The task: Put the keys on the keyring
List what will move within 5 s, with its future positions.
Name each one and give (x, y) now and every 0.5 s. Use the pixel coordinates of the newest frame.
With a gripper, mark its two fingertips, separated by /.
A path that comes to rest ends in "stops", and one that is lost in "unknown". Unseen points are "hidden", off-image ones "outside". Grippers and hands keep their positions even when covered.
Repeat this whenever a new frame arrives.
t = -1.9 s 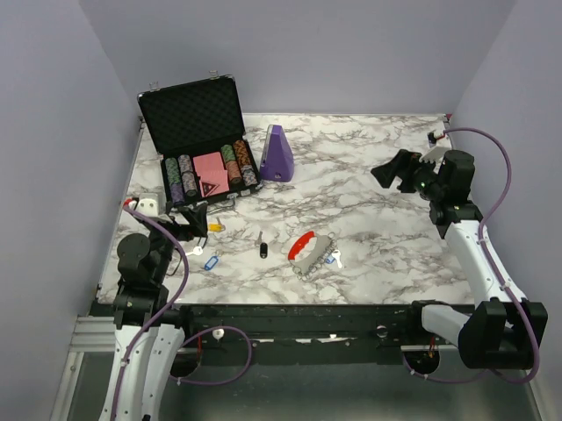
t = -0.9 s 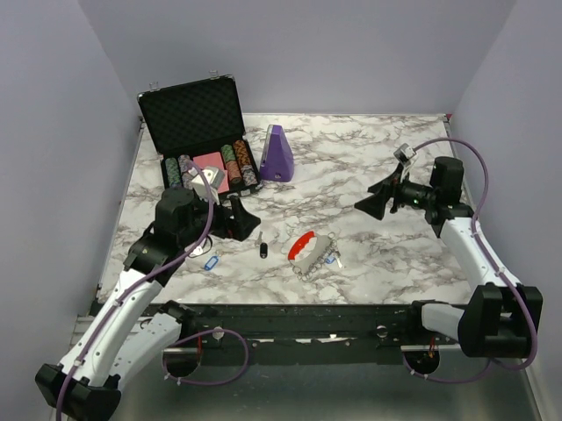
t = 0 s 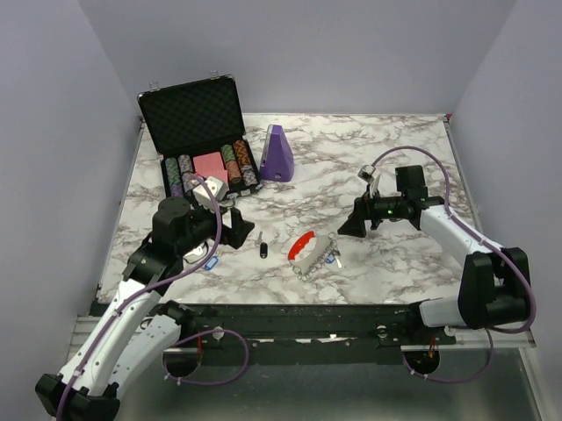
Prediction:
robot's left gripper: (229, 209)/(254, 223) (234, 211)/(258, 222) (257, 233)/(273, 234) (262, 232)/(271, 234) (260, 237)/(269, 240) (261, 235)/(268, 237) (260, 237)/(266, 238) stops

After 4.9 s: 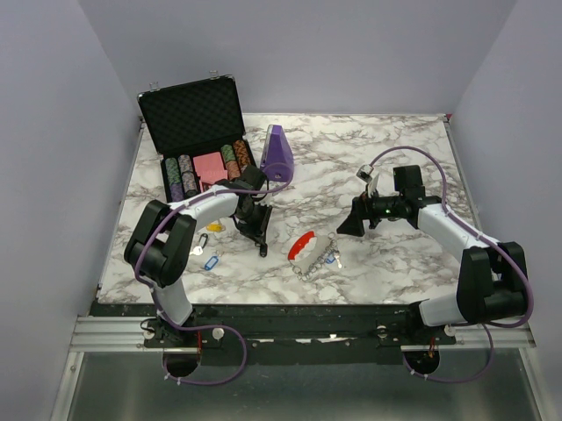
robot's left gripper: (260, 241)/(265, 242) (259, 241)/(266, 242) (260, 240)/(265, 242) (261, 241)/(263, 241) (262, 241)/(262, 241) (262, 237)/(262, 237) (260, 236)/(265, 236) (263, 239)/(267, 240) (263, 239)/(268, 240) (251, 226)/(265, 227) (206, 212)/(232, 217)
robot's right gripper: (338, 229)/(348, 218) (338, 229)/(348, 218) (338, 229)/(348, 218) (338, 229)/(348, 218) (338, 229)/(348, 218) (338, 229)/(348, 217) (338, 229)/(348, 218) (338, 229)/(348, 218) (338, 229)/(348, 218) (319, 243)/(324, 227) (270, 253)/(275, 245)

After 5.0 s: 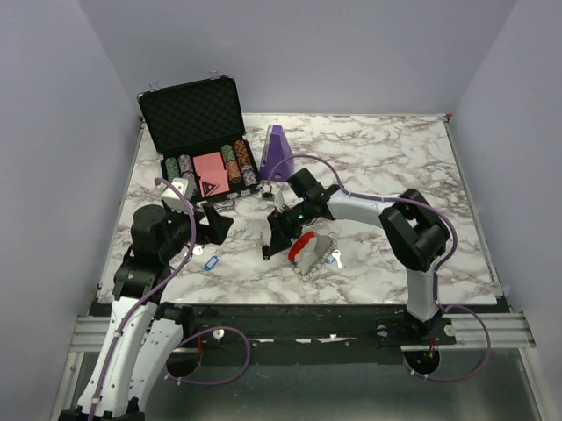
key with black tag: (264, 248) (264, 248) (264, 248) (264, 249) (267, 249) (299, 241) (314, 246) (316, 251) (315, 252) (314, 253) (307, 256)
robot's left gripper: (206, 212)/(231, 217) (200, 210)/(227, 214) (200, 210)/(226, 213) (200, 209)/(226, 213) (203, 209)/(229, 214) (242, 218)/(255, 235) (298, 248)/(301, 264) (307, 243)/(310, 253) (310, 245)/(313, 251) (313, 249)/(313, 252) (311, 251)/(311, 251)
robot's right gripper: (270, 253)/(275, 245) (261, 245)/(267, 240) (260, 246)/(264, 242) (262, 246)/(263, 245) (265, 246)/(265, 246) (299, 232)/(299, 232) (314, 246)/(314, 246) (315, 250)/(315, 250) stops

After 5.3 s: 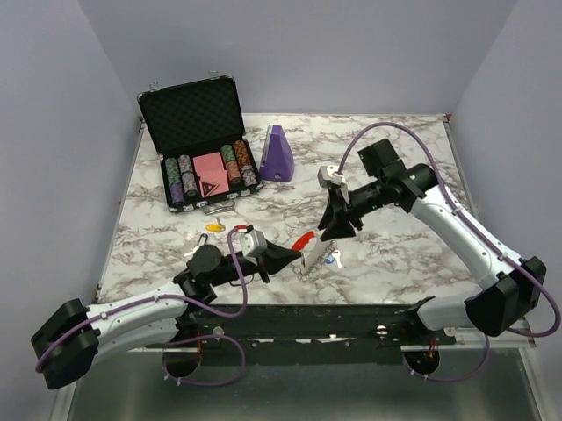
key with black tag: (301, 258) (306, 250) (308, 248) (310, 248) (310, 249) (311, 250) (313, 248) stops
robot's left gripper: (302, 253)/(302, 253) (306, 246)/(306, 246) (308, 244)/(308, 244) (309, 242)/(309, 242) (309, 242)/(309, 242) (309, 242)/(309, 242) (302, 233)/(310, 250) (295, 226)/(307, 249) (308, 236)/(313, 247) (311, 238)/(314, 245) (314, 242)/(314, 242)
robot's right gripper: (320, 239)/(318, 229) (316, 246)/(312, 238) (312, 247)/(309, 242) (311, 246)/(309, 242) (311, 245)/(309, 242) (310, 243)/(309, 243) (311, 240)/(311, 240) stops

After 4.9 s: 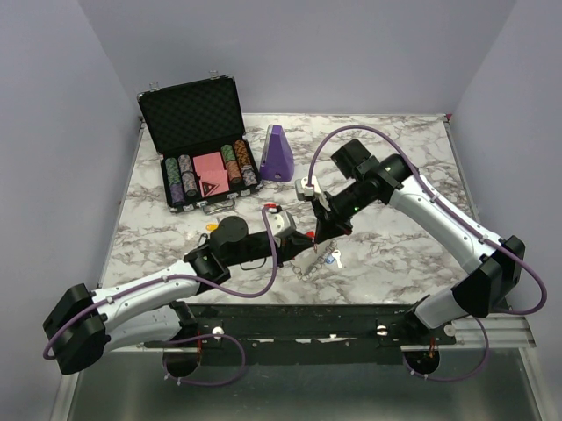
robot's left gripper: (314, 240)/(314, 242) (312, 244)/(312, 244) (303, 240)/(303, 240) (308, 237)/(308, 237) (310, 238)/(310, 238) (310, 237)/(310, 237) (296, 226)/(304, 247) (290, 227)/(302, 249) (308, 233)/(312, 243) (314, 234)/(317, 242) (317, 240)/(317, 240)

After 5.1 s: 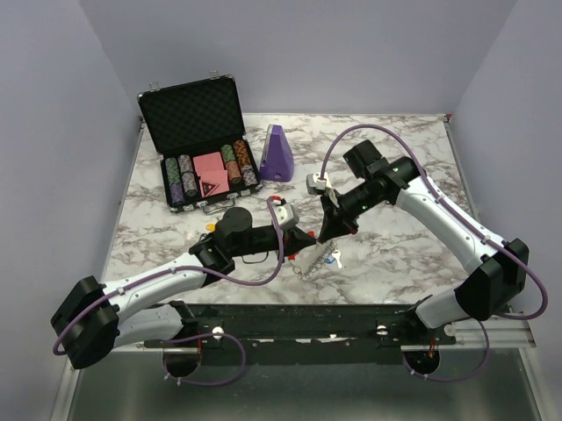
key with black tag: (318, 243) (315, 242) (306, 240) (312, 238) (313, 238) (314, 237) (314, 237) (316, 238) (320, 242) stops
robot's left gripper: (317, 240)/(317, 240) (315, 241)/(315, 241) (305, 236)/(305, 236) (311, 234)/(311, 234) (311, 233)/(311, 233) (311, 232)/(311, 232) (311, 232)/(311, 232) (288, 218)/(301, 240) (301, 233)/(309, 250) (314, 236)/(318, 247) (319, 238)/(320, 242)
robot's right gripper: (319, 239)/(319, 239) (319, 242)/(318, 238) (321, 238)/(318, 229) (317, 233)/(314, 226) (314, 232)/(313, 229) (314, 232)/(313, 231) (313, 232)/(313, 232) (318, 228)/(318, 228) (321, 236)/(321, 236) stops

